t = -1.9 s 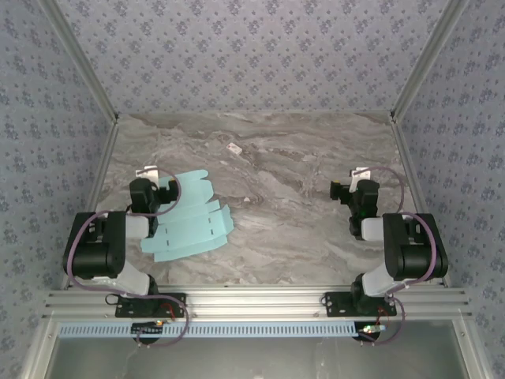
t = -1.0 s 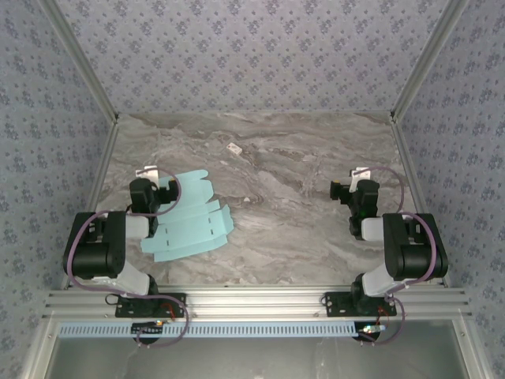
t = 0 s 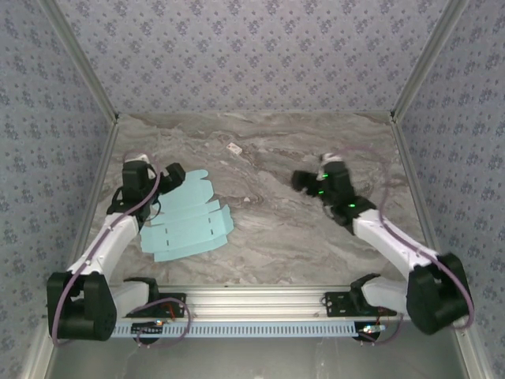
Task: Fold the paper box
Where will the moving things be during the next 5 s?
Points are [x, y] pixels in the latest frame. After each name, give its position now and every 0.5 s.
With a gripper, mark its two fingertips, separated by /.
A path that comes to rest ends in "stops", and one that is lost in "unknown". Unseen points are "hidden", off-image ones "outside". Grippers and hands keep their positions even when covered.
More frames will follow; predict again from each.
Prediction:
light blue paper box blank: [185, 217] [188, 218] [191, 219] [220, 185] [240, 181] [240, 186] [238, 184] [235, 182] [229, 180] [236, 172] [243, 173]
robot's left gripper: [156, 181]/[178, 169] [171, 183]/[194, 172] [167, 184]/[190, 173] [188, 154]/[211, 154] [240, 147]/[251, 175] [245, 152]/[246, 180] [248, 158]/[247, 174] [247, 163]/[247, 164] [238, 161]/[238, 161] [223, 147]/[223, 147] [228, 148]/[228, 148]
robot's right gripper: [297, 173]/[320, 177] [229, 214]/[244, 212] [228, 223]/[231, 222] [257, 177]/[257, 177] [277, 170]/[278, 169] [279, 170]/[279, 169] [280, 171]/[281, 171] [280, 170]/[280, 170] [294, 158]/[307, 141] [289, 163]/[299, 148] [286, 157]/[289, 150]

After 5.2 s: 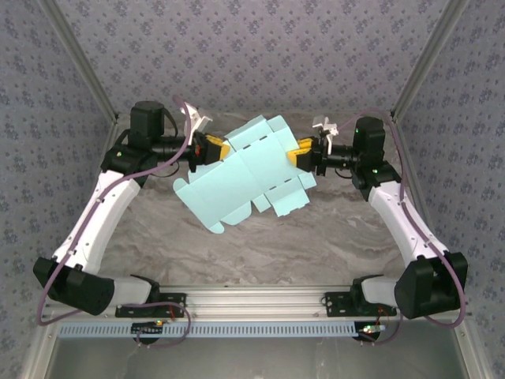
light blue paper box blank: [246, 174] [247, 175] [254, 184] [252, 193] [251, 196] [251, 197] [252, 198] [254, 198] [256, 207] [259, 212] [262, 210]
robot's left gripper: [228, 148]/[228, 148] [229, 149]/[229, 149] [217, 151]/[227, 162] [228, 164]/[235, 181] [235, 173]/[235, 173] [234, 170]/[235, 171] [238, 167]/[238, 167] [236, 170]/[237, 170] [214, 169]/[224, 171] [227, 194]/[238, 198] [253, 207]/[263, 211]
robot's right gripper: [288, 155]/[289, 150] [288, 155]/[288, 154] [289, 169]/[289, 168] [285, 176]/[285, 176] [285, 175]/[285, 174] [280, 167]/[280, 166] [281, 163]/[282, 163] [282, 168]/[283, 167] [277, 187]/[278, 186] [285, 179]/[285, 179] [287, 183]/[287, 182]

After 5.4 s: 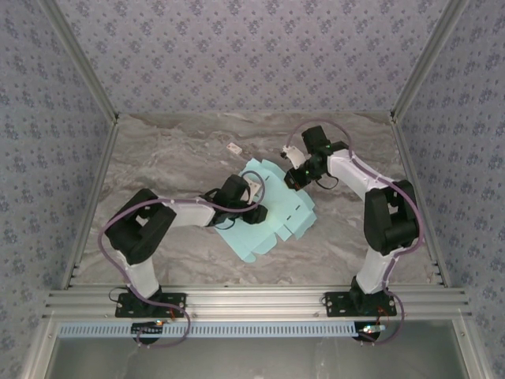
robot's left gripper: [257, 209]/[265, 213] [261, 205]/[269, 207] [261, 201]/[269, 203] [261, 199]/[269, 201] [257, 202]/[266, 205] [246, 204]/[256, 206] [235, 206]/[245, 206] [236, 207]/[245, 207] [233, 206]/[243, 207] [221, 184]/[233, 185] [218, 176]/[230, 179]
robot's right gripper: [287, 184]/[288, 183] [287, 181]/[287, 181] [276, 185]/[277, 184] [267, 190]/[267, 189] [275, 181]/[276, 181] [278, 173]/[278, 173] [277, 175]/[277, 174] [277, 175]/[277, 175] [279, 177]/[279, 177] [280, 183]/[280, 183] [277, 176]/[278, 175]

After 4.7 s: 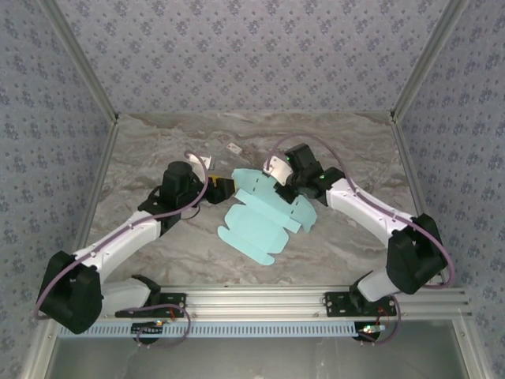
light blue paper box blank: [266, 214] [264, 208] [263, 204] [263, 205] [261, 204] [259, 201] [258, 203] [256, 205] [255, 207] stops
robot's left gripper: [223, 179]/[235, 181] [222, 178]/[234, 183] [229, 186]/[241, 191] [229, 187]/[241, 192] [237, 188]/[246, 193] [241, 189]/[250, 196] [234, 180]/[244, 188] [234, 165]/[245, 171] [242, 161]/[249, 166] stops

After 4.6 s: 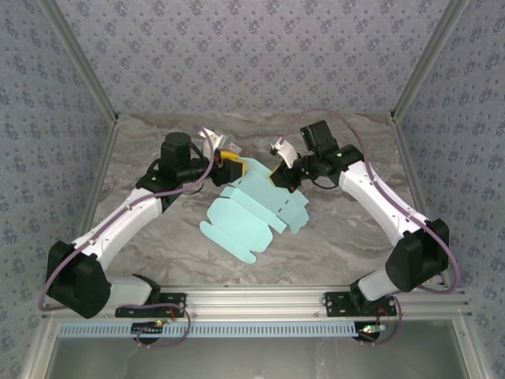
light blue paper box blank: [253, 208] [253, 209] [254, 209] [260, 206] [267, 208] [268, 210] [270, 211] [271, 212] [273, 212] stops
robot's left gripper: [239, 159]/[247, 165] [242, 160]/[249, 166] [255, 168]/[260, 174] [235, 168]/[245, 175] [192, 172]/[206, 169] [204, 174]/[216, 171] [219, 176]/[230, 175] [233, 184]/[241, 186] [239, 187]/[247, 192] [243, 187]/[250, 194] [247, 187]/[253, 194]
robot's right gripper: [269, 179]/[269, 179] [269, 179]/[270, 178] [270, 177]/[270, 177] [275, 176]/[276, 175] [276, 176]/[276, 176] [276, 177]/[276, 177] [275, 178]/[276, 177] [276, 177]/[277, 177] stops

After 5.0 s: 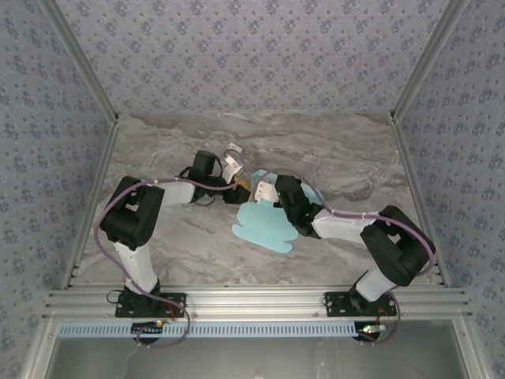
robot's left gripper: [247, 187]/[253, 194] [253, 186]/[259, 194] [250, 185]/[257, 192] [252, 187]/[259, 194] [255, 187]/[261, 195] [257, 188]/[262, 196] [256, 190]/[262, 198] [246, 182]/[254, 193] [230, 174]/[239, 181] [249, 186]/[257, 194] [253, 186]/[260, 194]

